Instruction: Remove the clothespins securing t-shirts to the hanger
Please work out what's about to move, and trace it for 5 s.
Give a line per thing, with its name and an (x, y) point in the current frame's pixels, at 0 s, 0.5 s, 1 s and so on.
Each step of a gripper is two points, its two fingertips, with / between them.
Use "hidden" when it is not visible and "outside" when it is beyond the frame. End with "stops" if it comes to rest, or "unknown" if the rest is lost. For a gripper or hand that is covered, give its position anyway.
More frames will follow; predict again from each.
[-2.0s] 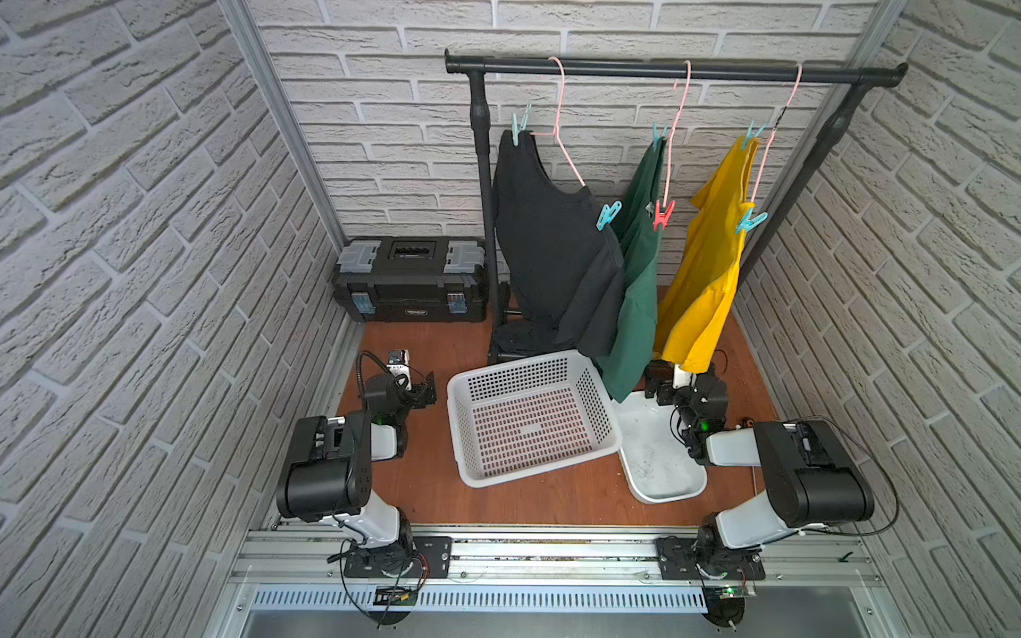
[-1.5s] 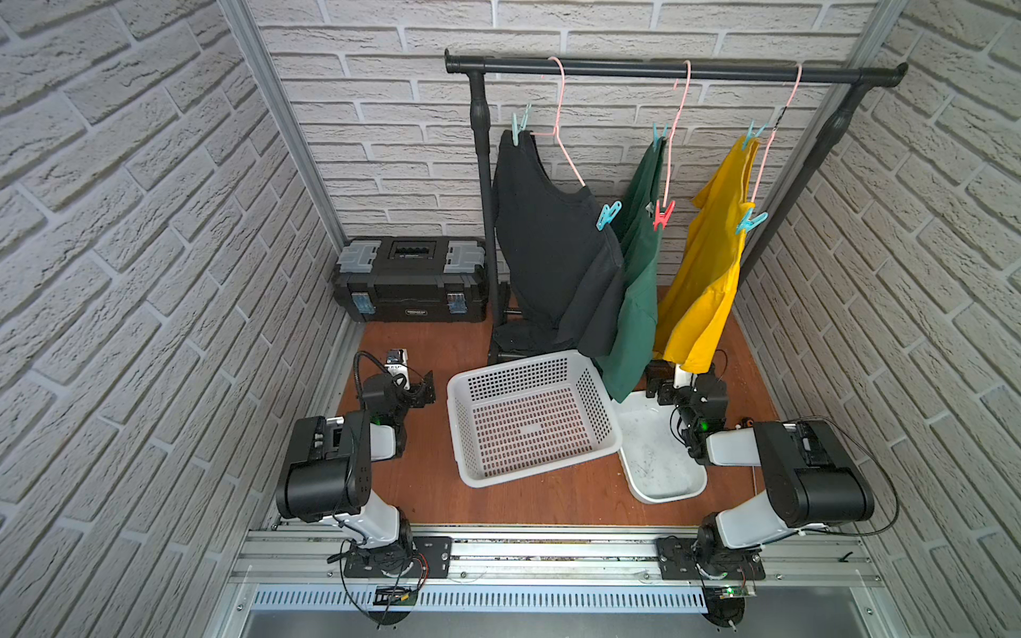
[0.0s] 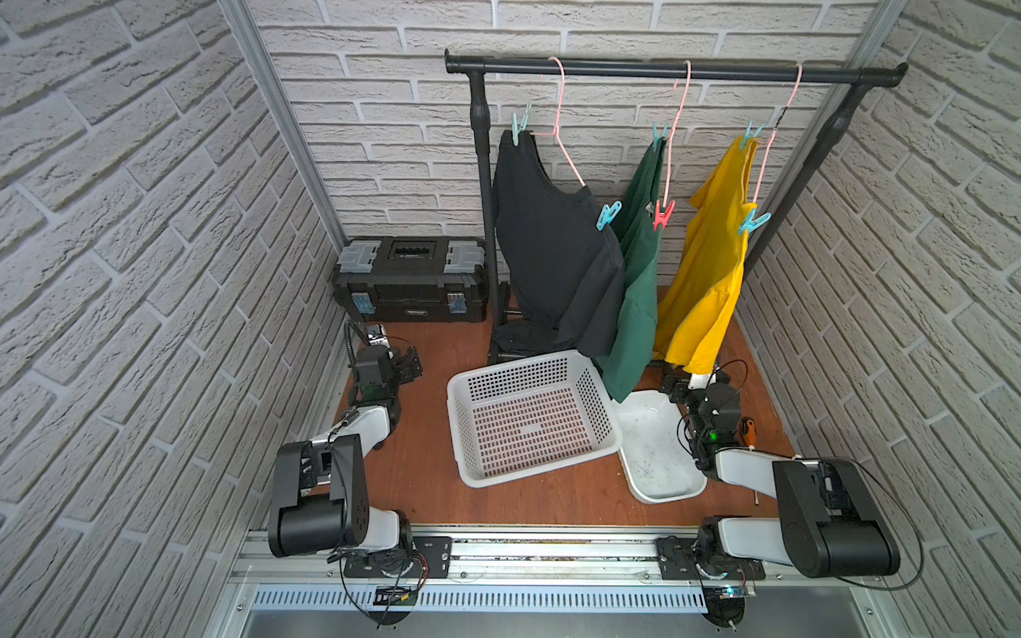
black t-shirt: (557, 263) (557, 263) (557, 263) (557, 263) (557, 263) (557, 263) (557, 263) (557, 263) (554, 260) (544, 260) (536, 260)
blue clothespin: (608, 214) (608, 214) (608, 214) (608, 214) (608, 214) (608, 214) (608, 214) (608, 214) (597, 215) (552, 219) (524, 222)
mint green clothespin: (518, 126) (518, 126) (518, 126) (518, 126) (518, 126) (518, 126) (518, 126) (518, 126) (523, 124) (555, 123) (576, 124)
robot's left gripper: (373, 361)/(411, 351) (385, 358)/(424, 347) (420, 319)/(464, 316) (459, 290)/(505, 292) (504, 272)/(553, 282) (527, 250)/(579, 259) (561, 234)/(614, 242) (584, 238)/(635, 246) (573, 244)/(612, 252) (530, 248)/(554, 251) (519, 253)/(531, 255)
robot's right gripper: (667, 359)/(706, 362) (687, 368)/(727, 380) (691, 377)/(732, 393) (685, 390)/(726, 406) (682, 390)/(722, 405) (680, 386)/(719, 401) (678, 384)/(716, 399) stops

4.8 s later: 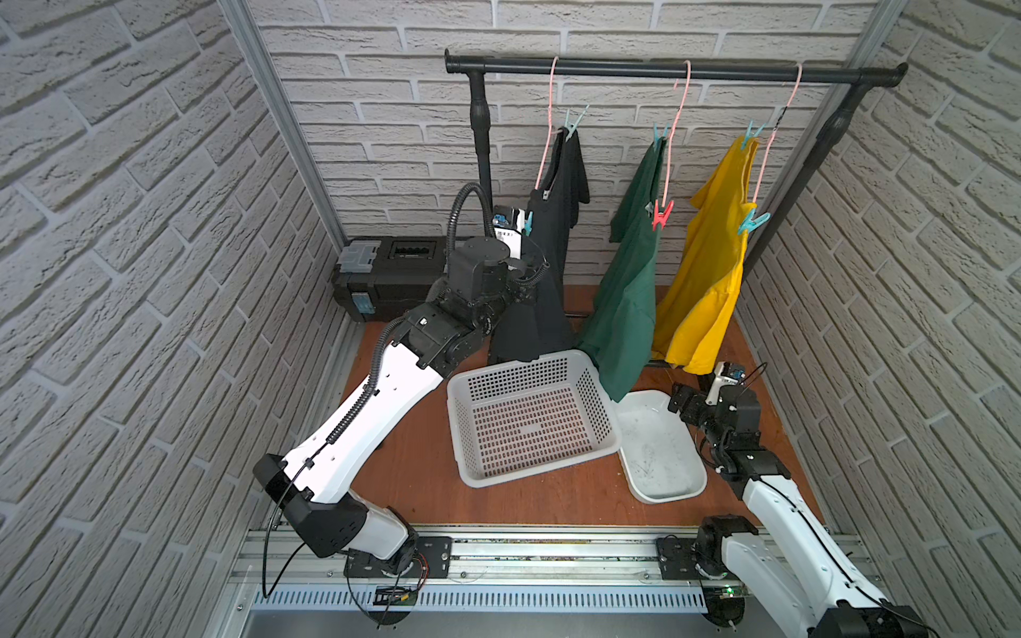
black t-shirt: (538, 260) (535, 260) (536, 260) (538, 259) (534, 254) (532, 245) (525, 236) (516, 256) (511, 270) (502, 263) (487, 238)
pink wire hanger: (549, 147) (549, 147) (550, 147) (551, 145) (548, 138) (544, 124) (535, 106) (522, 128) (514, 146) (505, 132) (491, 90)
blue clothespin: (525, 222) (522, 222) (519, 220) (515, 217) (510, 207) (504, 192) (495, 177) (479, 199) (467, 217) (448, 207) (415, 169)
mint green clothespin: (574, 123) (577, 126) (583, 128) (587, 129) (583, 126) (579, 118) (570, 101) (560, 117) (557, 132) (557, 120) (558, 83)
robot's left gripper: (522, 255)/(535, 257) (518, 250)/(529, 253) (521, 247)/(524, 248) (508, 243)/(511, 243) (510, 237)/(512, 238) (502, 214)/(505, 214) (495, 201)/(498, 202) (478, 218)/(482, 219) (478, 255)/(481, 256) (454, 251)/(457, 252) (434, 210)/(437, 212)

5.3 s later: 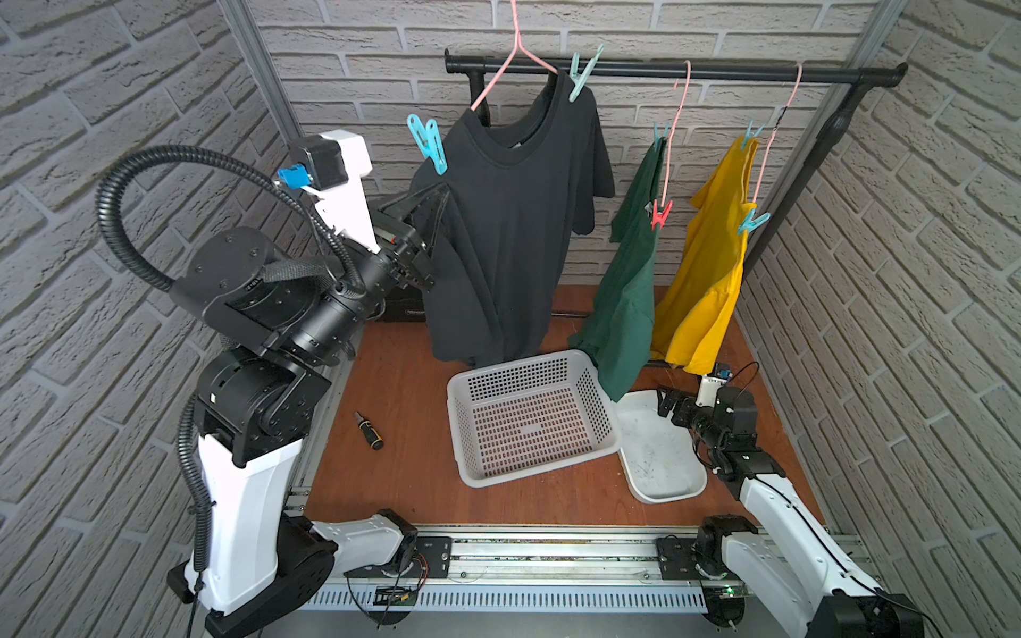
black t-shirt: (509, 222) (503, 211) (502, 233) (507, 288) (516, 345) (506, 375) (495, 383) (483, 391) (479, 398) (479, 405) (479, 408)
pink wire hanger: (512, 72) (512, 45) (509, 66) (511, 144) (527, 233) (511, 274) (494, 288) (488, 294) (489, 303) (496, 313) (502, 323)
blue clothespin: (429, 144) (418, 106) (415, 126) (426, 208) (459, 278) (455, 318) (445, 334) (439, 341) (440, 351) (445, 360) (447, 371)
mint green clothespin: (581, 73) (588, 56) (586, 80) (583, 153) (581, 241) (559, 275) (537, 284) (528, 291) (528, 299) (534, 309) (541, 323)
white perforated basket: (531, 418) (531, 418) (531, 418) (531, 418) (531, 418) (528, 419) (519, 421) (498, 426) (490, 427) stops
robot's left gripper: (445, 186)/(448, 187) (435, 143)/(438, 144) (433, 170)/(436, 171) (444, 244)/(447, 245) (474, 310)/(476, 310) (465, 346)/(467, 346) (455, 357)/(457, 357) (451, 365)/(453, 366) (453, 373)/(455, 373) (453, 382)/(455, 383) (451, 392)/(453, 393)
robot's right gripper: (659, 385)/(695, 393) (657, 386)/(692, 394) (657, 386)/(692, 393) (657, 382)/(693, 389) (652, 389)/(686, 394) (609, 412)/(642, 406) (569, 445)/(600, 424) (543, 437)/(575, 411) (525, 389)/(556, 365) (508, 328)/(529, 314) (495, 297)/(507, 291)

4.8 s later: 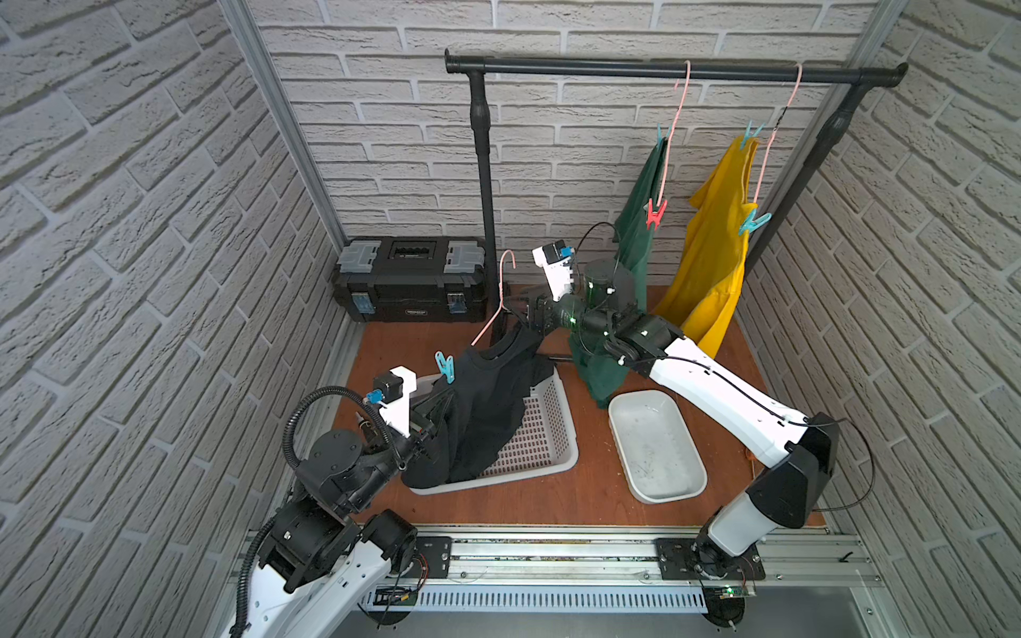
pink wire hanger: (499, 319) (504, 327) (507, 332) (509, 337) (509, 337) (507, 339) (507, 345) (507, 344) (508, 342) (509, 341) (500, 351)
blue clothespin: (445, 367) (448, 375) (453, 378) (458, 385) (458, 386) (456, 390) (453, 396) (453, 395) (454, 391) (459, 396) (461, 401)
mint green clothespin: (539, 319) (542, 329) (547, 335) (550, 338) (550, 338) (550, 340) (549, 345) (549, 344) (549, 342) (549, 341) hidden
robot's left gripper: (452, 389)/(454, 390) (454, 396)/(456, 397) (459, 400)/(461, 401) (432, 389)/(470, 414) (442, 376)/(483, 401) (450, 373)/(480, 394) (460, 371)/(480, 386) (461, 372)/(481, 386) (458, 378)/(478, 389) (462, 383)/(473, 390) (463, 382)/(470, 385)
robot's right gripper: (504, 300)/(519, 292) (492, 297)/(497, 294) (500, 302)/(501, 301) (504, 306)/(505, 305) (502, 308)/(503, 307) (500, 310)/(501, 309) (500, 317)/(501, 316) (500, 317)/(501, 316) (502, 314)/(503, 313) (502, 312)/(503, 312) (496, 319)/(497, 318)

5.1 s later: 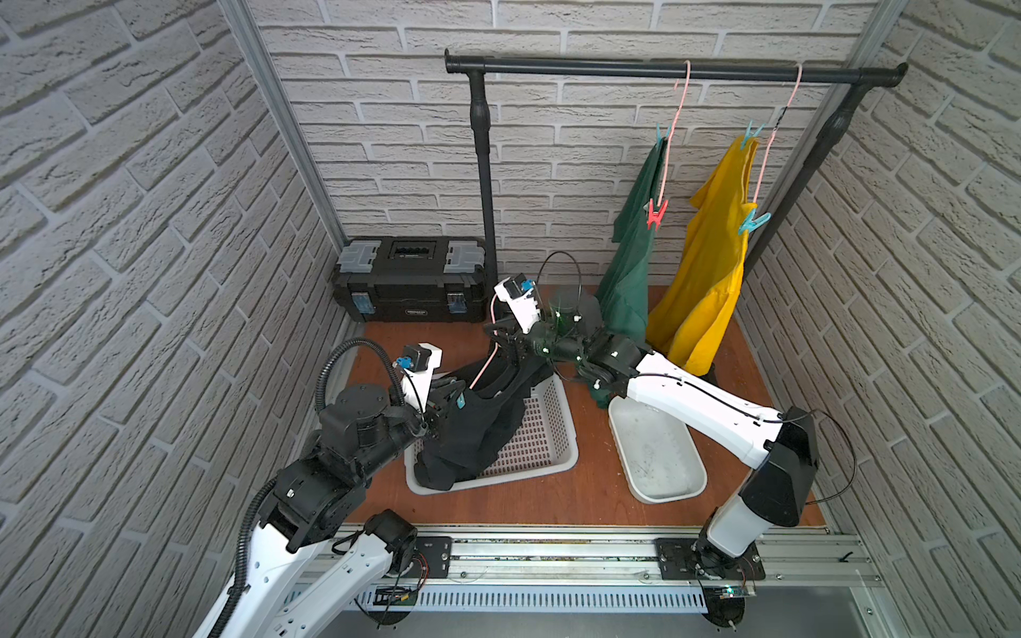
black t-shirt: (479, 415) (469, 426) (471, 437) (491, 429) (504, 423) stops
pink wire hanger: (496, 356) (485, 375) (474, 402) (493, 399) (501, 394) stops
blue clothespin: (459, 400) (447, 396) (444, 396) (448, 397) (458, 400) (475, 402) (522, 408) (575, 409) (617, 423) (651, 429) (665, 432)
mint green clothespin: hidden hidden (536, 404) (554, 412) (563, 406) (565, 404) (565, 404) (565, 404) hidden hidden hidden
white perforated basket: (490, 427) (490, 427) (495, 427) (519, 424) (531, 423) stops
robot's left gripper: (458, 380)/(465, 384) (444, 377)/(451, 380) (442, 376)/(448, 379) (445, 377)/(451, 380) (458, 381)/(464, 384) (472, 384)/(482, 389) (525, 391)/(535, 398) (578, 378)/(589, 388) (633, 391)/(644, 400) (648, 400)/(660, 412) (621, 406)/(645, 429)
robot's right gripper: (484, 327)/(485, 326) (472, 349)/(473, 348) (463, 377)/(464, 376) (488, 374)/(489, 373) (491, 371)/(504, 365) (522, 369)/(543, 357) (579, 375)/(610, 359) (633, 382)/(674, 369) (660, 385)/(706, 376) stops

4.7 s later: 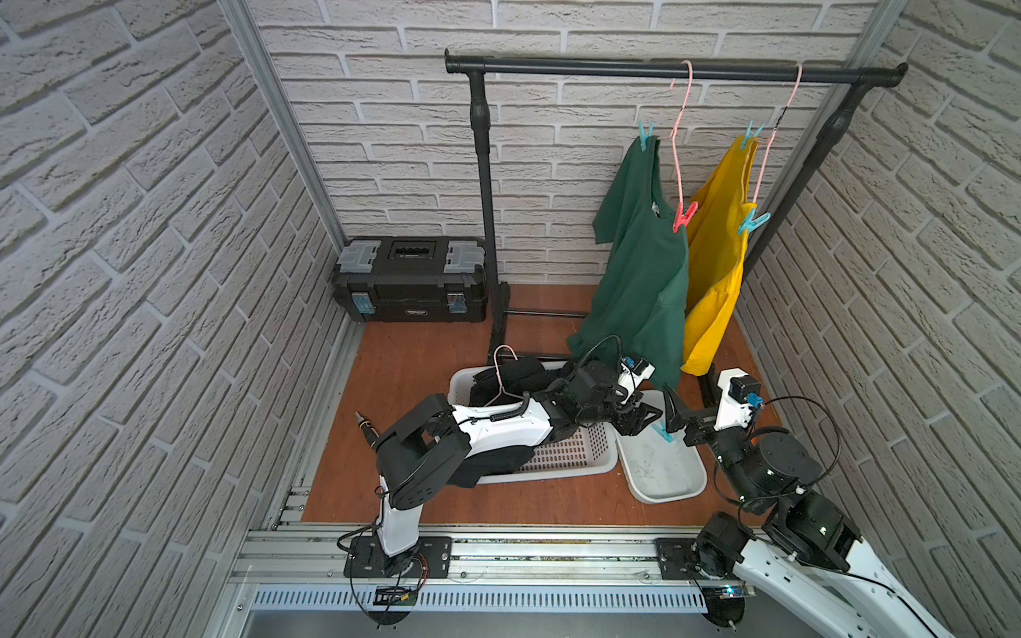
robot's left gripper: (644, 399)/(662, 416) (609, 402)/(637, 430) (577, 405)/(608, 435) (539, 398)/(573, 425) (487, 374)/(527, 384) (481, 375)/(516, 374) (490, 376)/(515, 373) (495, 373)/(512, 371) (504, 368)/(507, 368) (507, 364)/(509, 364) (509, 357)/(511, 357)
robot's right gripper: (665, 387)/(712, 378) (653, 387)/(699, 378) (638, 385)/(682, 375) (625, 382)/(667, 372) (620, 383)/(662, 372) (610, 385)/(650, 373) (609, 385)/(649, 374) (609, 385)/(648, 374) (610, 385)/(648, 374) (604, 401)/(639, 385) (582, 438)/(604, 410)

